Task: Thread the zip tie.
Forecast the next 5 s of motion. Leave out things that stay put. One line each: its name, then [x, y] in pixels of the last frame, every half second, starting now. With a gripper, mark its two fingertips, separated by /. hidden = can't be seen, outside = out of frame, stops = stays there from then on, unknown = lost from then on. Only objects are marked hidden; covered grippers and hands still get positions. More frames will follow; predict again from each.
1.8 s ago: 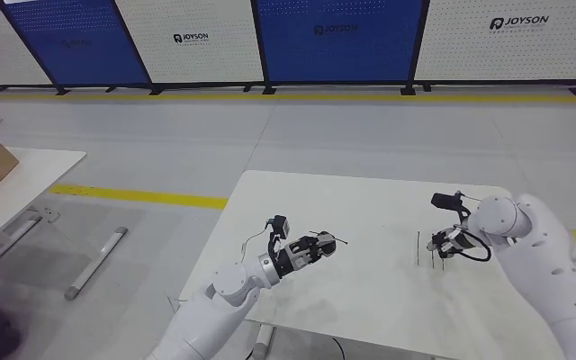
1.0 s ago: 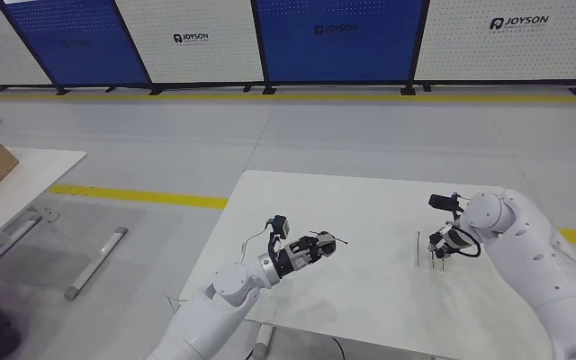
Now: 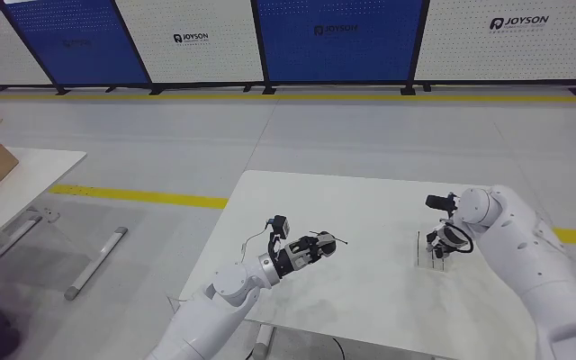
black zip tie: [433, 251] [433, 251] [431, 249] [432, 239] [437, 229] [433, 222] [420, 217] [402, 215] [387, 214] stops
robot's right gripper: [425, 251]/[435, 253] [425, 252]/[433, 254] [429, 252]/[430, 252] [427, 248]/[428, 248] [434, 228]/[434, 228] [443, 231]/[443, 231] [408, 213]/[408, 213] [394, 215]/[394, 215] [380, 208]/[380, 208] [379, 211]/[379, 211] [379, 213]/[379, 213]

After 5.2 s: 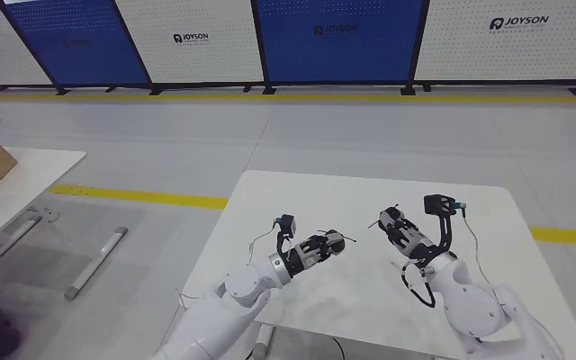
black zip tie: [383, 217] [383, 217] [383, 217] [383, 217] [381, 223] [380, 226] [380, 226] [374, 225] stops
robot's right gripper: [380, 213]/[380, 213] [380, 213]/[380, 213] [380, 213]/[380, 213] [380, 213]/[380, 213] [377, 222]/[377, 222] [377, 222]/[377, 222] [376, 222]/[376, 222] [372, 221]/[372, 221] stops

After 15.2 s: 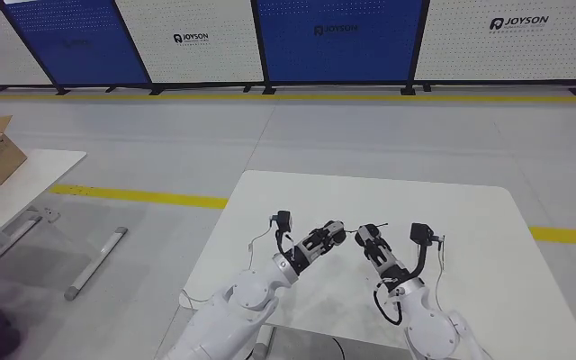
robot's left gripper: [342, 224]/[342, 221] [343, 230]/[346, 225] [346, 230]/[347, 228] [349, 231]/[349, 231] [348, 231]/[349, 231] [348, 231]/[348, 231] [349, 233]/[349, 233] [353, 234]/[353, 234] [352, 234]/[352, 234] [348, 236]/[353, 230] [347, 234]/[351, 227]
robot's right gripper: [359, 227]/[359, 227] [360, 227]/[360, 227] [358, 228]/[358, 228] [357, 229]/[357, 229] [355, 231]/[355, 231] [354, 227]/[369, 235] [360, 228]/[364, 230] [362, 229]/[362, 229] [359, 230]/[359, 230] [362, 230]/[362, 230] [369, 227]/[369, 227]

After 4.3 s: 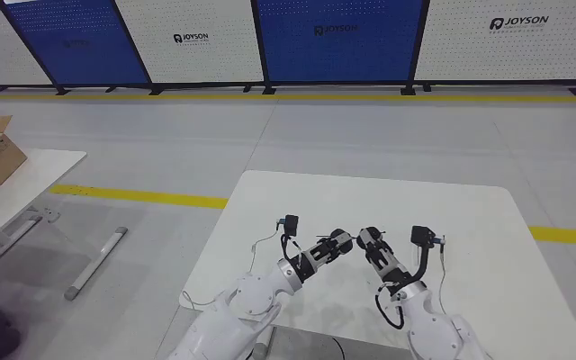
black zip tie: [335, 237] [339, 235] [343, 233] [344, 233] [341, 229] [333, 221] [335, 221] [336, 223] [337, 222] [339, 225] [342, 228]
black zip tie: [364, 236] [367, 235] [370, 235] [370, 235] [366, 230] [354, 220] [354, 220] [357, 223] [358, 222] [361, 225] [364, 229]
robot's left gripper: [350, 233]/[350, 233] [348, 235]/[353, 228] [348, 232]/[350, 228] [349, 231]/[350, 231] [346, 227]/[346, 227] [336, 216]/[336, 216] [337, 217]/[337, 217] [341, 220]/[341, 220] [342, 220]/[342, 219] [345, 223]/[345, 222] [348, 226]/[348, 226]
robot's right gripper: [360, 230]/[360, 230] [365, 229]/[365, 229] [368, 228]/[369, 228] [368, 228]/[368, 228] [362, 226]/[372, 231] [378, 230]/[403, 246] [375, 231]/[409, 242] [368, 236]/[410, 237] [354, 248]/[394, 242] [352, 245]/[391, 236] [360, 237]/[366, 235]

